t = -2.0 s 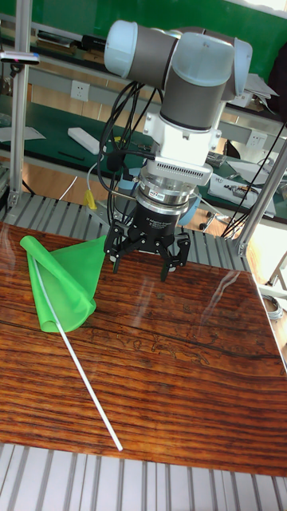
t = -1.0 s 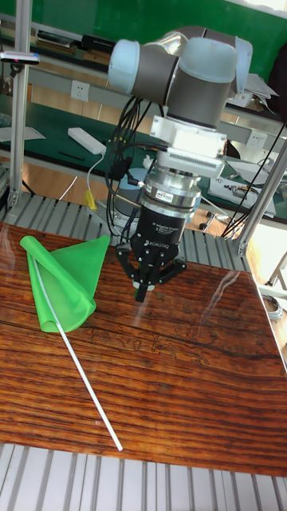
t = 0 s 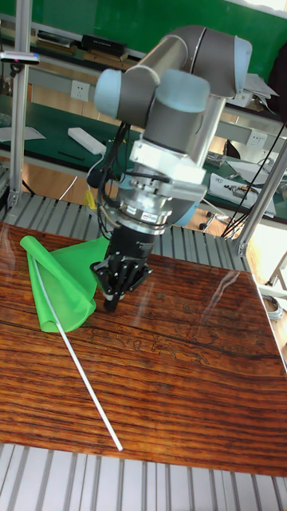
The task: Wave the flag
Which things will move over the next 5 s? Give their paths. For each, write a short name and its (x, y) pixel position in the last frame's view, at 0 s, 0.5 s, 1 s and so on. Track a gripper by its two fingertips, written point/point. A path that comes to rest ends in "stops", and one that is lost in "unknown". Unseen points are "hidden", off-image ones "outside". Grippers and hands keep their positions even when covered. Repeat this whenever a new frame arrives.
black two-finger gripper: (109, 311)/(112, 310) (100, 317)/(104, 317) (94, 312)/(98, 312) (92, 312)/(96, 312) (90, 314)/(93, 315) (84, 321)/(87, 321) (78, 325)/(89, 324) (73, 327)/(96, 326) (70, 332)/(95, 330) (68, 337)/(94, 335) (66, 345)/(92, 343)

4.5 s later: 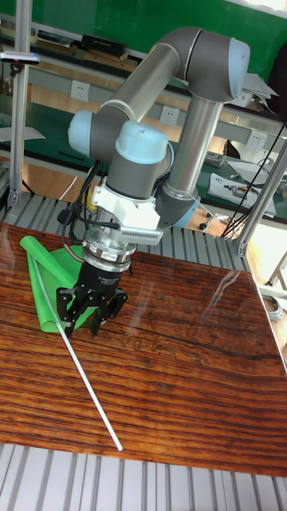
black two-finger gripper: (68, 337)/(94, 335) (66, 345)/(92, 343) (65, 352)/(90, 350) (64, 357)/(88, 354) (63, 360)/(85, 357) (64, 362)/(84, 359) (65, 364)/(84, 361) (67, 365)/(83, 363) (69, 366)/(82, 364) (70, 368)/(82, 366) (72, 369)/(82, 367)

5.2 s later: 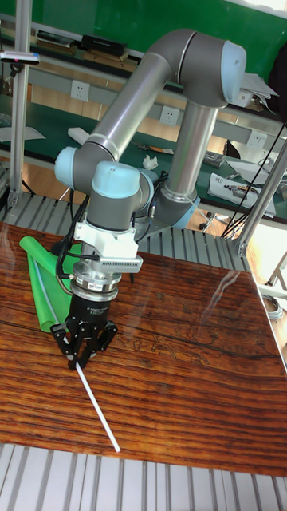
green flag with white pole: (66, 298) (62, 292) (58, 285) (53, 278) (71, 271) (71, 272) (49, 278) (35, 273) (45, 272) (56, 271) (55, 270)
black two-finger gripper: (72, 370)/(82, 368) (72, 360)/(80, 358) (71, 350)/(78, 349) (71, 341)/(76, 339) (96, 331)/(101, 330) (97, 328)/(102, 327) (68, 333)/(73, 331) (48, 332)/(52, 330) (62, 327)/(67, 325) (76, 321)/(81, 320) (76, 320)/(81, 318)

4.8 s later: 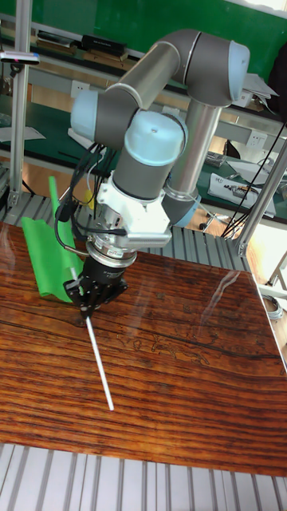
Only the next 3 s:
green flag with white pole: (62, 270) (46, 270) (29, 270) (35, 271) (41, 272) (46, 273) (46, 273)
black two-finger gripper: (84, 318)/(90, 317) (62, 323)/(67, 321) (40, 327)/(45, 325) (54, 327)/(59, 325) (67, 326)/(72, 324) (81, 326)/(86, 324) (81, 326)/(87, 325)

